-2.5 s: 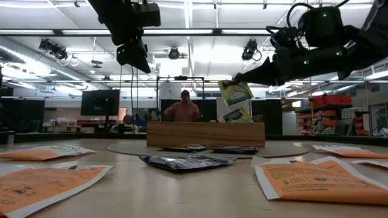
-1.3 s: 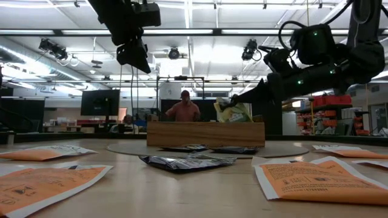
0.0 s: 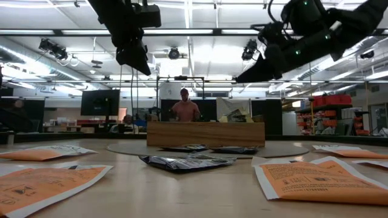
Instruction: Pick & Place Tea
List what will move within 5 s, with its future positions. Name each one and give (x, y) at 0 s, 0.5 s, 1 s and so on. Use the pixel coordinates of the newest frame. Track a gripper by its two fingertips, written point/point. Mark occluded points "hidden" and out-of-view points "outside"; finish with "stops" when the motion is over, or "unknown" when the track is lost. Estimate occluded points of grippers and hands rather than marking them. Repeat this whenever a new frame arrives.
robot's left gripper: (147, 62)/(149, 74) (147, 71)/(150, 80) (147, 72)/(150, 81) (147, 72)/(151, 81) (139, 75)/(142, 84) (136, 77)/(138, 86) (136, 75)/(138, 84) (136, 76)/(137, 85) (155, 82)/(158, 87) (172, 81)/(178, 77) (184, 82)/(190, 80)
robot's right gripper: (235, 79)/(236, 80) (237, 79)/(238, 80) (244, 62)/(243, 64) (217, 66)/(219, 67) (201, 91)/(203, 92) (190, 112)/(197, 114) (192, 119)/(200, 123) (201, 114)/(207, 118) (229, 80)/(231, 84) (256, 87)/(256, 90) (264, 99)/(261, 102)

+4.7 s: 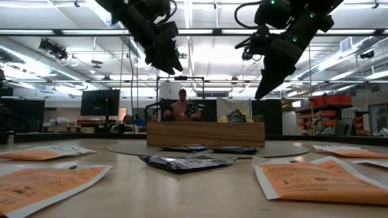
robot's left gripper: (176, 75)/(182, 70) (186, 96)/(190, 95) (188, 111)/(193, 110) (183, 122)/(197, 120) (174, 133)/(191, 129) (178, 142)/(198, 134) (175, 142)/(195, 135) (160, 137)/(177, 137) (160, 137)/(169, 138) (166, 135)/(173, 139) (181, 123)/(188, 126)
robot's right gripper: (257, 96)/(256, 98) (277, 102)/(273, 105) (288, 97)/(280, 97) (282, 92)/(275, 93) (279, 90)/(272, 91) (279, 90)/(272, 92) (282, 91)/(274, 92) (281, 91)/(273, 92) (282, 91)/(273, 92) (282, 91)/(273, 92) (284, 93)/(275, 94)

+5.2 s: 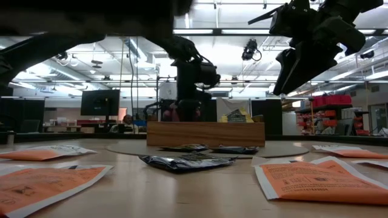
robot's left gripper: (184, 129)/(187, 133) (188, 136)/(184, 140) (174, 138)/(173, 140) (173, 134)/(173, 137) (161, 138)/(161, 140) (150, 136)/(154, 139) (144, 134)/(151, 138) (155, 127)/(165, 128) (156, 132)/(168, 133) (154, 138)/(167, 139) (152, 144)/(164, 143)

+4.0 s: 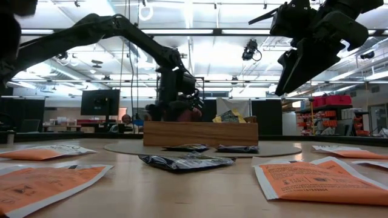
robot's left gripper: (156, 132)/(168, 133) (154, 138)/(167, 139) (152, 144)/(164, 143) (155, 145)/(160, 144) (155, 143)/(157, 143) (154, 129)/(158, 128) (138, 142)/(144, 142) (140, 144)/(145, 142) (149, 144)/(149, 144) (153, 128)/(153, 128) (165, 114)/(165, 114)
robot's right gripper: (286, 91)/(277, 94) (286, 91)/(277, 94) (286, 91)/(277, 94) (285, 91)/(277, 93) (285, 91)/(276, 93) (285, 91)/(277, 93) (287, 91)/(277, 94) (284, 89)/(275, 92) (283, 89)/(275, 92) (279, 88)/(272, 91) (245, 76)/(250, 75)

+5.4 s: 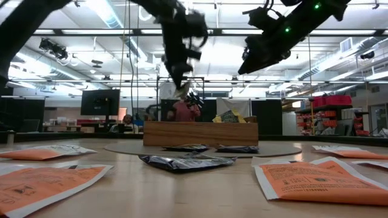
yellow-green tea packet: (182, 90) (196, 62) (202, 58) (206, 55) (205, 57) (206, 59) (208, 61) (219, 71) (230, 78) (233, 86) (232, 99)
robot's left gripper: (179, 88)/(179, 88) (193, 62)/(193, 62) (201, 56)/(201, 56) (203, 56)/(203, 56) (201, 57)/(201, 57) (200, 57)/(200, 57) (198, 58)/(198, 58) (192, 60)/(195, 61) (191, 58)/(194, 59) (202, 33)/(204, 32) (203, 31)/(205, 30)
robot's right gripper: (238, 72)/(245, 71) (224, 54)/(230, 58) (212, 36)/(218, 43) (211, 40)/(218, 46) (201, 41)/(208, 47) (204, 46)/(208, 49) (206, 47)/(206, 47) (213, 58)/(214, 58) (230, 70)/(230, 70) (237, 74)/(237, 74) (233, 87)/(233, 87)

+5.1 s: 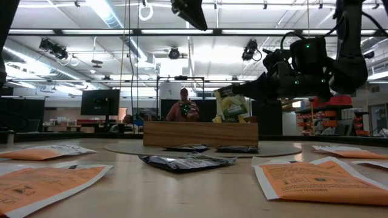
yellow-green tea packet: (231, 102) (226, 110) (228, 118) (230, 120) stops
robot's left gripper: (203, 31)/(205, 30) (203, 31)/(205, 30) (203, 30)/(205, 30) (203, 30)/(205, 30) (201, 32)/(204, 31) (195, 36)/(198, 36) (184, 33)/(185, 30) (180, 65)/(177, 63) (152, 98)/(148, 96) (138, 102)/(134, 101) (143, 101)/(138, 101)
robot's right gripper: (233, 90)/(233, 90) (226, 97)/(226, 97) (227, 106)/(227, 106) (228, 105)/(227, 106) (229, 107)/(227, 109) (232, 90)/(232, 92) (250, 73)/(249, 75) (261, 71)/(258, 74) (286, 86)/(280, 89) (318, 104)/(310, 105) (342, 125)/(331, 127)

